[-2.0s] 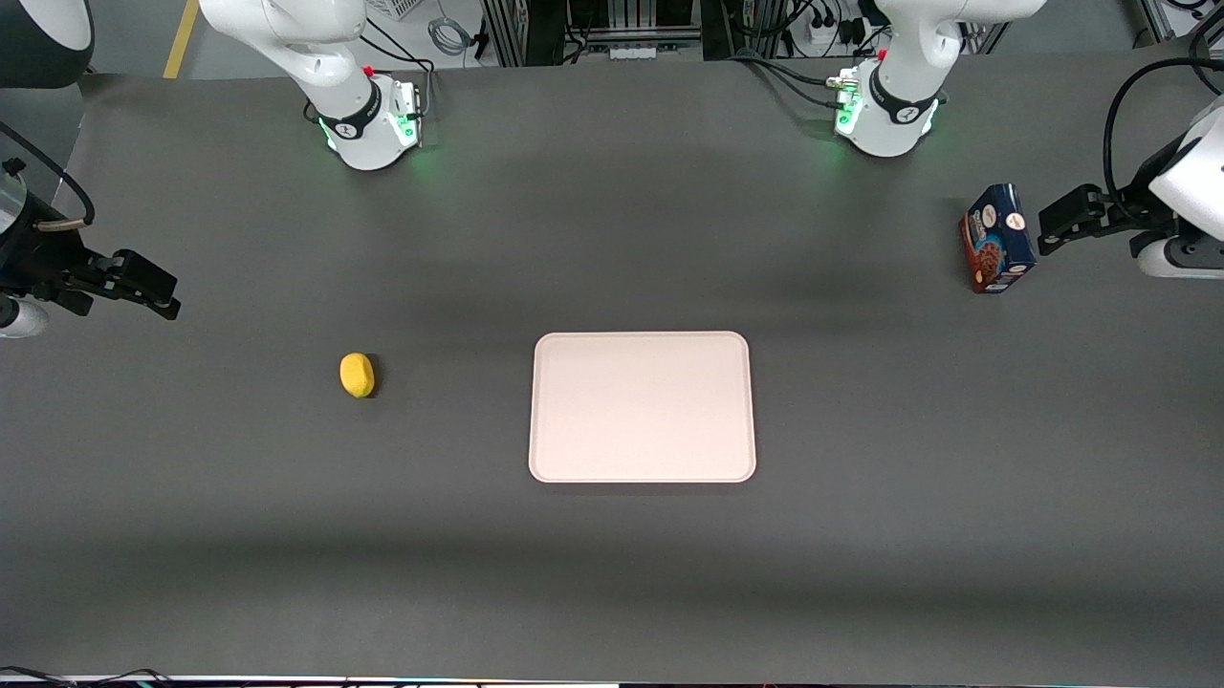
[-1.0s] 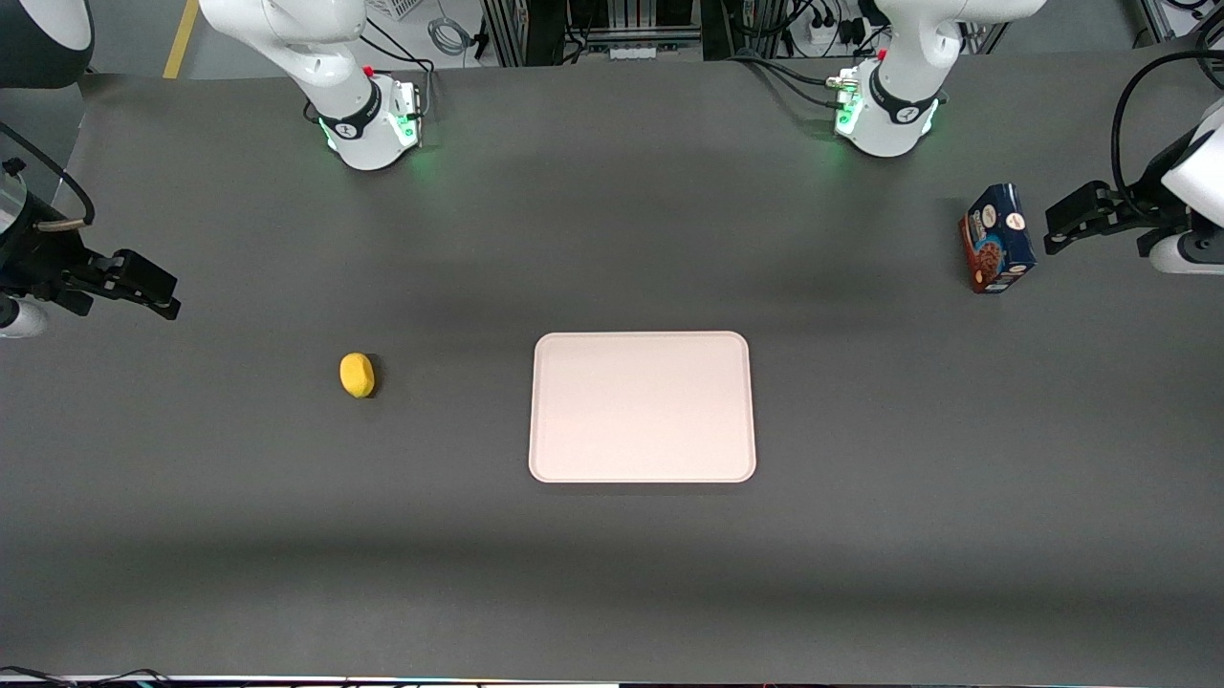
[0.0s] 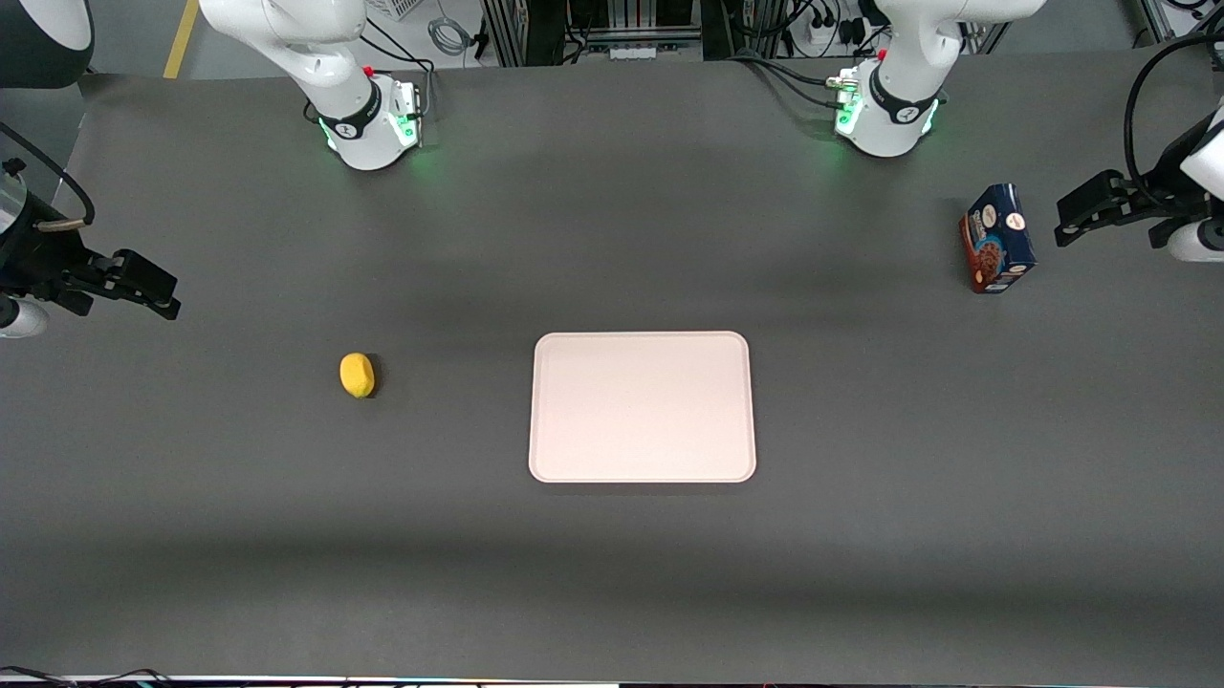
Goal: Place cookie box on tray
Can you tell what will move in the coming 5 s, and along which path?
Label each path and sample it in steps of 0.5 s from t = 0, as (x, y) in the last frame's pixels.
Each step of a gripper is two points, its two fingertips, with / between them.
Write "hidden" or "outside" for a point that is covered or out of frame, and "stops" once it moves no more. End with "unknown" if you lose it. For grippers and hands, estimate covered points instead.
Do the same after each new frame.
right gripper: (1058, 243)/(1059, 208) (1077, 217)/(1081, 184) outside (1165, 182)/(1174, 151) (1043, 226)/(1045, 201) (1013, 226)/(1017, 204) (994, 227)/(998, 207) (984, 232)/(987, 211) (978, 239)/(982, 218) (986, 237)/(989, 217) (992, 235)/(996, 216)

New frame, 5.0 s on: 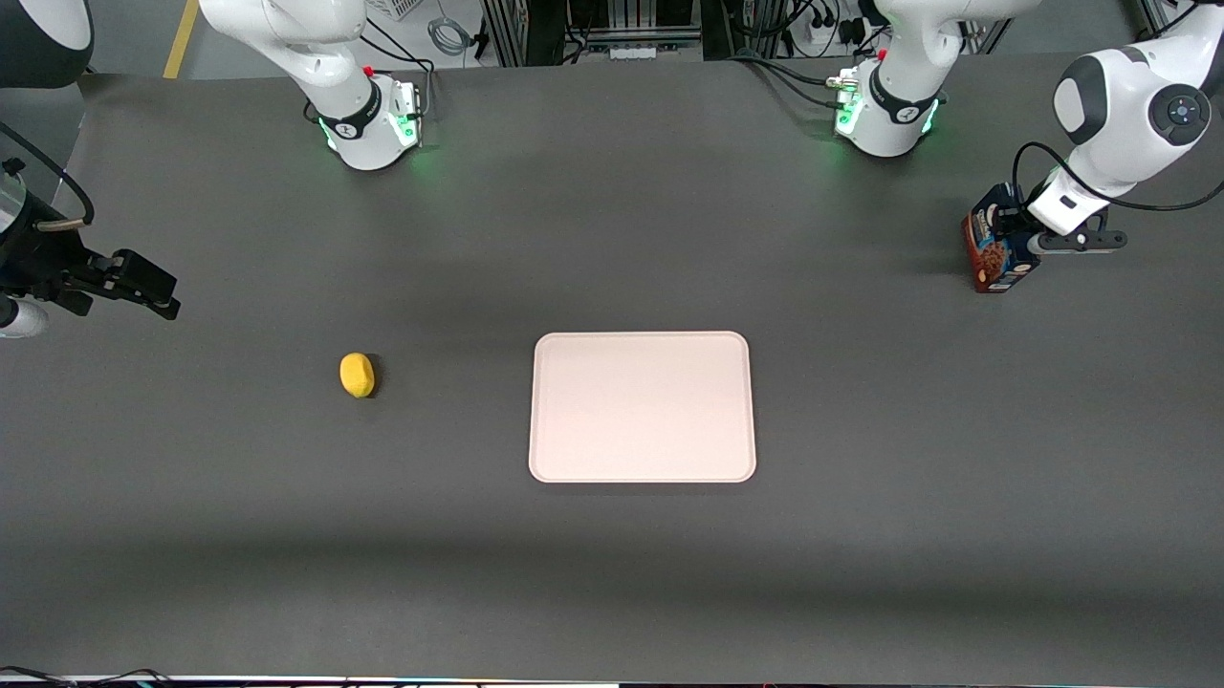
dark blue cookie box: (1000, 239) (1010, 235) (1040, 243) (1001, 276) (874, 364) (774, 375) (734, 385) (722, 396) stops
right gripper: (993, 235)/(996, 216) (1002, 231)/(1006, 212) (1030, 233)/(1034, 212) (984, 267)/(988, 246) (859, 358)/(861, 337) (758, 377)/(779, 369) (720, 388)/(746, 384) (709, 397)/(737, 395) (706, 401)/(743, 399) (820, 403)/(830, 388) (992, 341)/(987, 319)

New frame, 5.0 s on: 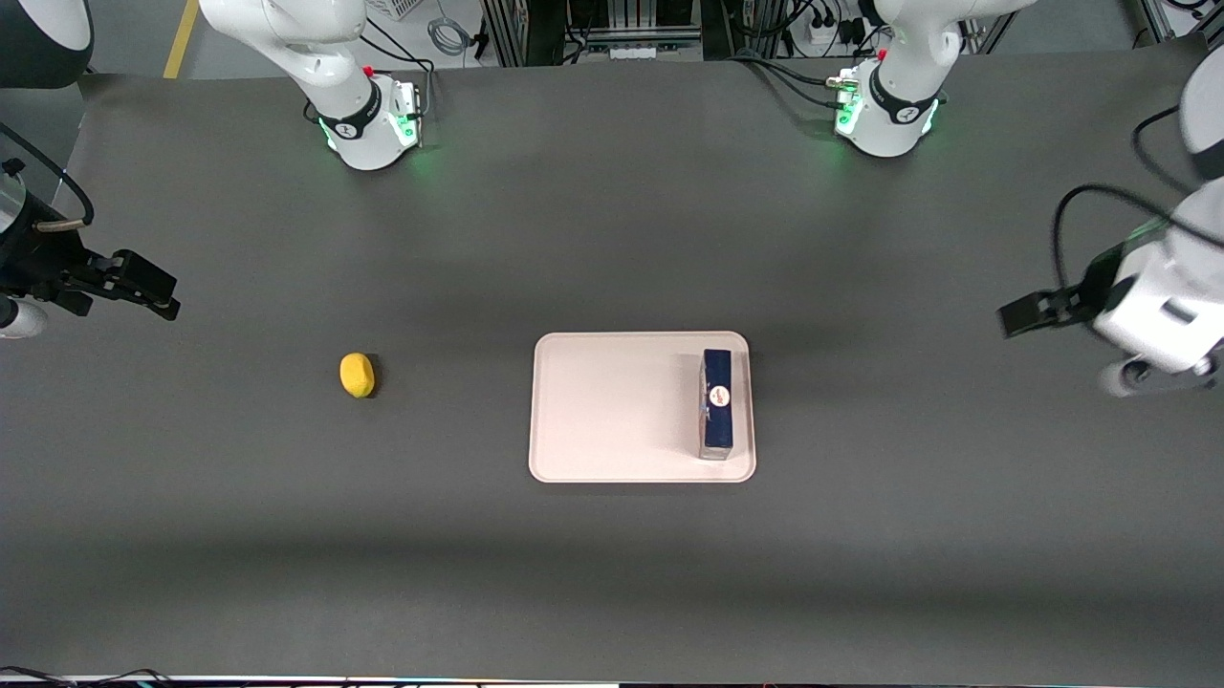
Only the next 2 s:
right gripper: (1006, 334)/(1000, 312) (1046, 247)/(1042, 220) (1028, 212)/(1028, 182) stops

